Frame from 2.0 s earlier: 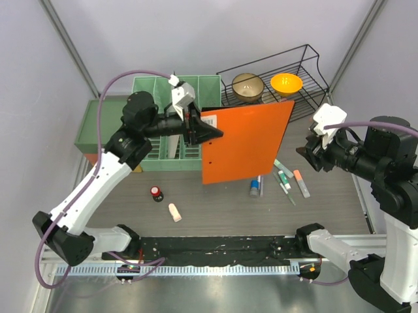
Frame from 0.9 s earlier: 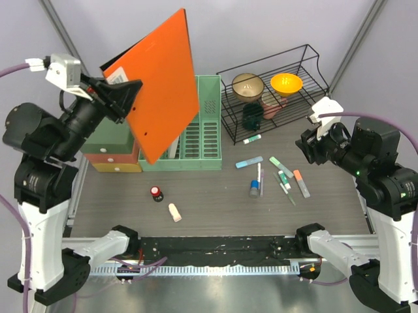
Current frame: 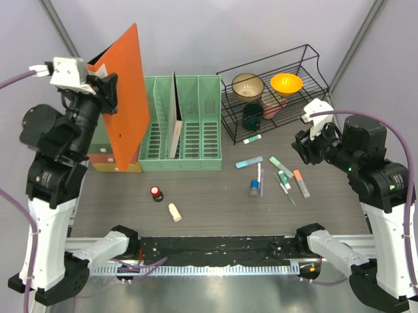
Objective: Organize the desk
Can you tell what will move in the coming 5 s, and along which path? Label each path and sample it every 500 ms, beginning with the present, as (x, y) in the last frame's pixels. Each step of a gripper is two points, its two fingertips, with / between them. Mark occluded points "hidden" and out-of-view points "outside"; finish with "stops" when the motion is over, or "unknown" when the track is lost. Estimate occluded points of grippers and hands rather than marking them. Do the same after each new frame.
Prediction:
orange binder: (123, 96) (136, 104) (141, 106) (140, 104) (140, 103) (140, 102) (144, 105) (147, 109) (149, 113) stops
robot's left gripper: (109, 71)/(117, 71) (129, 78)/(136, 79) (133, 85)/(140, 85) (132, 90)/(139, 90) (130, 88)/(136, 88) (130, 93)/(137, 92) (135, 98)/(141, 97) (140, 103)/(146, 103) (142, 103)/(148, 104) (135, 102)/(156, 104) (123, 98)/(150, 101)
robot's right gripper: (292, 143)/(302, 135) (290, 145)/(299, 137) (289, 147)/(298, 139) (290, 147)/(300, 139) (292, 146)/(301, 139) (291, 148)/(300, 141) (291, 150)/(299, 143) (290, 153)/(298, 146) (289, 154)/(298, 147) stops

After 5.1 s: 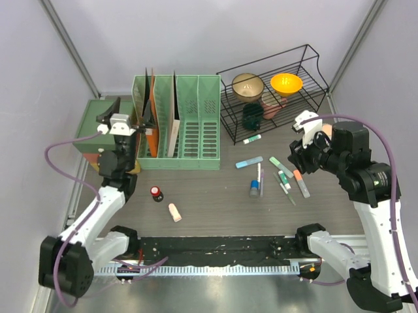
robot's left gripper: (119, 97)/(148, 99) (107, 88)/(139, 92) (133, 113)/(159, 128) (131, 145)/(155, 159) (99, 160)/(129, 165) (91, 161)/(121, 164) (82, 160)/(109, 156) (86, 153)/(112, 152) (90, 149)/(115, 152) (89, 149)/(112, 154) (88, 152)/(109, 156)
robot's right gripper: (289, 157)/(298, 150) (281, 155)/(298, 143) (283, 157)/(306, 144) (284, 165)/(307, 153) (280, 165)/(302, 152) (278, 164)/(299, 151) (276, 170)/(295, 156) (273, 170)/(291, 155) stops

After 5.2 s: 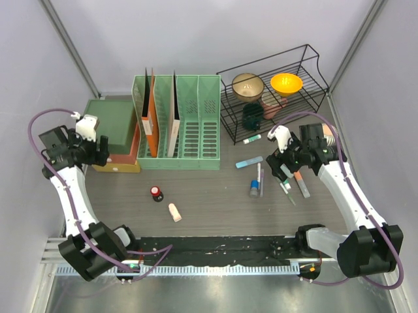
robot's left gripper: (89, 149)/(108, 153) (93, 149)/(108, 153) (97, 148)/(108, 151) (101, 150)/(107, 152) (100, 148)/(107, 150) (101, 148)/(106, 150) (101, 148)/(106, 150) (103, 152)/(106, 153) stops
robot's right gripper: (274, 173)/(288, 157) (274, 174)/(288, 157) (273, 175)/(287, 159) (274, 175)/(288, 159) (273, 178)/(287, 162) (274, 178)/(287, 162) (274, 180)/(287, 164) (274, 181)/(286, 165) (274, 181)/(286, 165) (266, 157)/(277, 139) (261, 164)/(271, 147)

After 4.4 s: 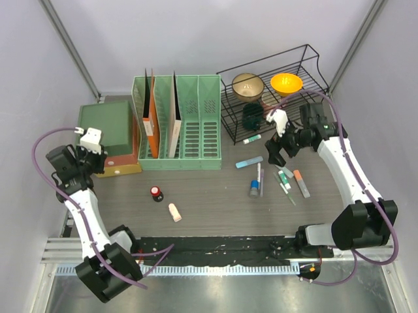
robot's left gripper: (103, 153)/(106, 154) (103, 155)/(105, 155) (103, 152)/(107, 153) (94, 150)/(112, 152) (92, 153)/(109, 151) (100, 159)/(115, 157) (102, 160)/(116, 156) (101, 153)/(112, 149) (104, 151)/(113, 148) (102, 147)/(110, 144) (103, 147)/(109, 146)
robot's right gripper: (269, 161)/(281, 145) (261, 163)/(271, 146) (261, 167)/(271, 149) (260, 169)/(270, 153) (245, 159)/(255, 141) (217, 134)/(230, 112) (261, 110)/(283, 96) (267, 116)/(290, 103) (267, 120)/(289, 108) (266, 122)/(287, 110) (266, 125)/(287, 113)

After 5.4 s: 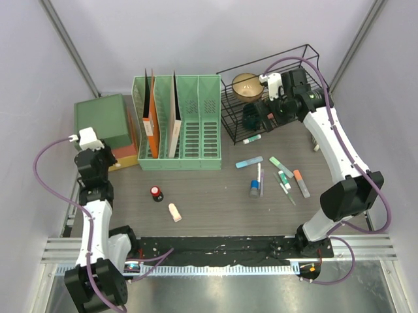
robot's left gripper: (103, 148)/(107, 146) (104, 153)/(109, 152) (109, 160)/(110, 160) (108, 162)/(115, 162) (101, 140)/(124, 156) (109, 125)/(117, 149) (113, 125)/(114, 143) (115, 133)/(116, 150) (117, 138)/(117, 150) (118, 144)/(118, 149) (119, 148)/(119, 151)
robot's right gripper: (265, 127)/(285, 115) (264, 128)/(285, 116) (264, 128)/(284, 117) (264, 131)/(283, 119) (261, 137)/(279, 124) (260, 149)/(276, 134) (261, 155)/(274, 139) (261, 155)/(273, 139) (261, 157)/(273, 141) stops

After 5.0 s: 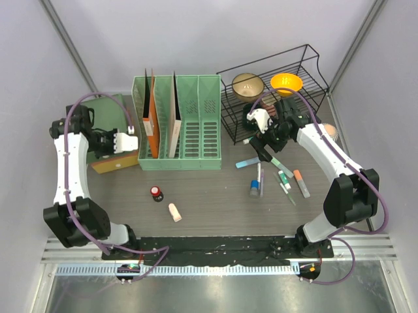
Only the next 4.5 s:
green drawer: (104, 130) (105, 134) (106, 132) (106, 132) (106, 133) (106, 134) (106, 136) (107, 141) (107, 146) (107, 147)
robot's left gripper: (119, 149)/(119, 151) (120, 160)/(120, 163) (119, 155)/(119, 157) (119, 155)/(119, 157) (119, 158)/(119, 159) (119, 158)/(119, 160) (119, 159)/(119, 163) (118, 163)/(119, 167) (119, 166)/(120, 171) (119, 169)/(120, 174)

